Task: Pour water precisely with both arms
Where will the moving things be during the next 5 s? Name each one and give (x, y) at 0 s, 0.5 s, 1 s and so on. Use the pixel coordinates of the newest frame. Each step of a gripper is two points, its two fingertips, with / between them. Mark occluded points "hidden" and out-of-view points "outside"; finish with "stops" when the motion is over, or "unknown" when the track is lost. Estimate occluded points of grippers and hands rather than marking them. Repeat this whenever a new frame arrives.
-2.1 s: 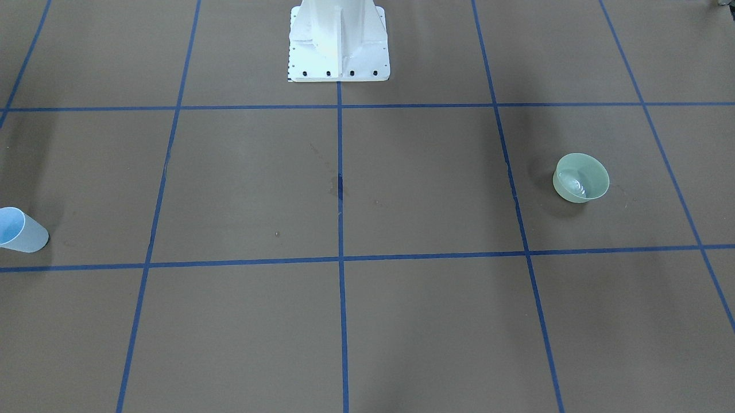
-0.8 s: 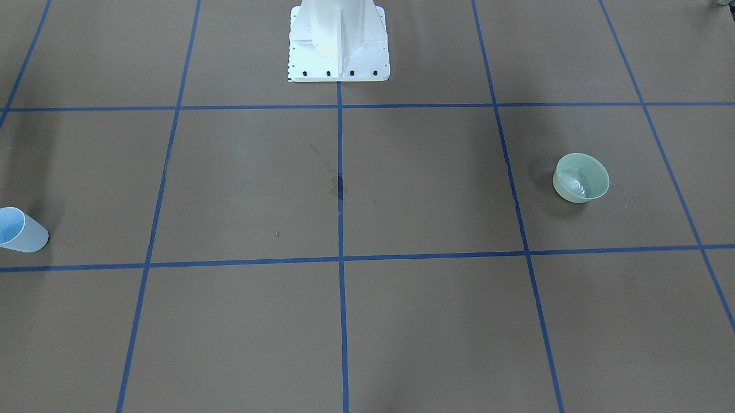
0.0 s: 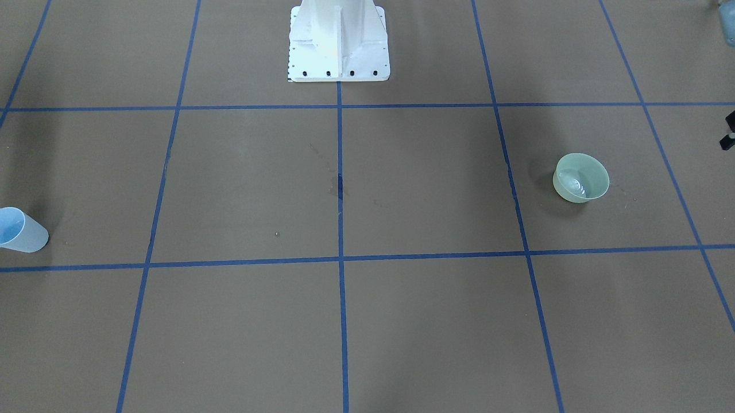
pale green bowl: (581, 178) (581, 178) (578, 178) (574, 178) (569, 179) (537, 183) (486, 190) (436, 196) (395, 197) (354, 198) (338, 198)
robot's left gripper: outside/(704, 144) (675, 158)/(634, 154) (636, 170)/(600, 166) (616, 181)/(584, 177) (591, 183)/(586, 182) (568, 182)/(567, 182) (529, 201)/(528, 200) (455, 196)/(454, 196) (387, 201)/(386, 201) (359, 200)/(358, 200) (364, 199)/(348, 197)

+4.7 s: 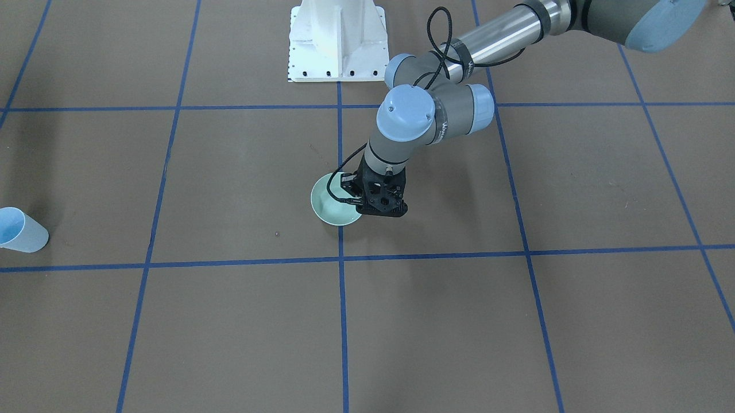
robot's left gripper: (357, 198)/(356, 198) (375, 201)/(348, 198) (475, 197)/(430, 193) (660, 186)/(611, 176) outside outside stops
robot's right gripper: outside outside outside outside outside outside (8, 145)/outside (55, 172)/(14, 146) (64, 202)/(30, 174) (60, 223)/(33, 194) (55, 234)/(29, 205)

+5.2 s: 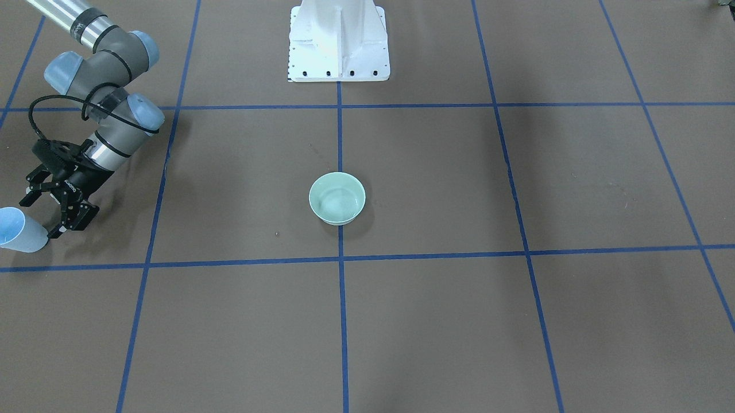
light blue cup: (20, 229) (20, 229) (18, 230) (13, 231) (9, 231) (4, 232) (1, 233) (1, 234) (8, 234) (31, 233) (68, 224)
robot's right gripper: (51, 235)/(25, 206) (41, 237)/(16, 207) (24, 242)/(1, 210) (10, 245)/outside (10, 253)/outside (2, 254)/outside outside outside (9, 259)/outside (38, 255)/(4, 244) (90, 237)/(52, 238)

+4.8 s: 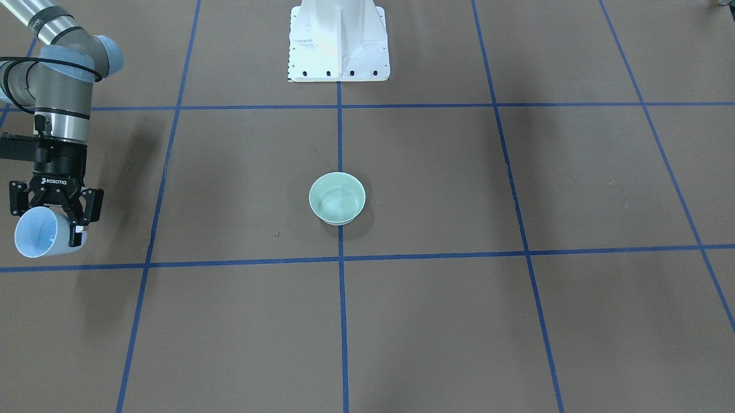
light blue cup: (47, 233) (110, 206) (171, 179) (198, 169) (242, 170) (278, 171) (303, 168) (307, 169) (311, 170) (315, 170) (322, 165)
robot's right gripper: (70, 246)/(33, 242) (132, 215)/(96, 226) (194, 181)/(165, 202) (224, 160)/(204, 187) (256, 162)/(239, 190) (289, 162)/(275, 190) (305, 159)/(293, 185) (307, 160)/(296, 186) (309, 161)/(298, 187) (310, 160)/(301, 185) (319, 157)/(309, 182)

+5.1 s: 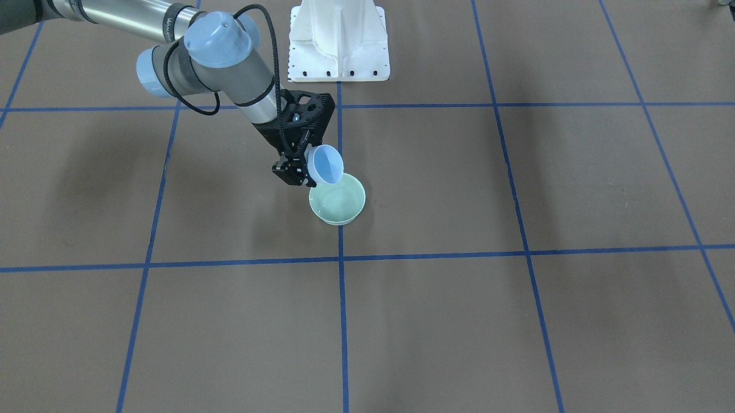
light blue cup: (324, 164) (285, 180) (247, 195) (197, 203) (136, 203) (85, 203) (35, 203) (28, 204) (45, 205) (61, 206) (65, 207)
robot's right gripper: (321, 156)/(311, 182) (321, 158)/(304, 184) (285, 182)/(256, 202) (216, 202)/(180, 211) (144, 214)/(106, 210) (79, 225)/(44, 210) (35, 224)/(3, 203) (54, 225)/(25, 205) (67, 226)/(40, 208) (78, 225)/(51, 207) (82, 227)/(55, 209)

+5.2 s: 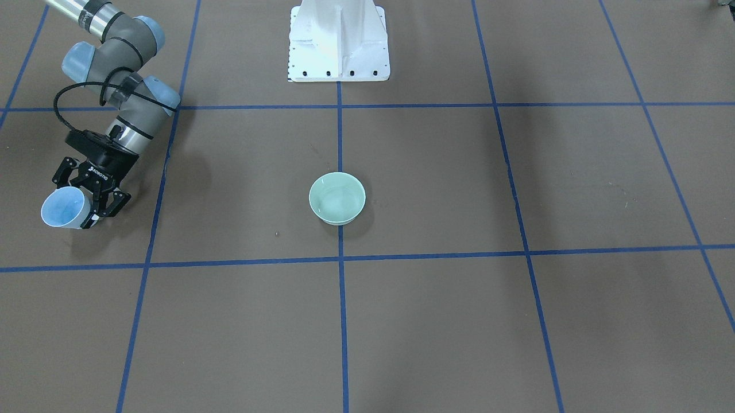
robot's left gripper: outside outside outside outside outside outside outside outside outside (706, 172)/(659, 169) (525, 186)/(482, 186)
robot's right gripper: (85, 227)/(54, 207) (86, 227)/(51, 204) (82, 224)/(46, 201) (70, 221)/(34, 198) (54, 222)/(15, 197) (43, 233)/outside (31, 246)/outside outside outside outside outside

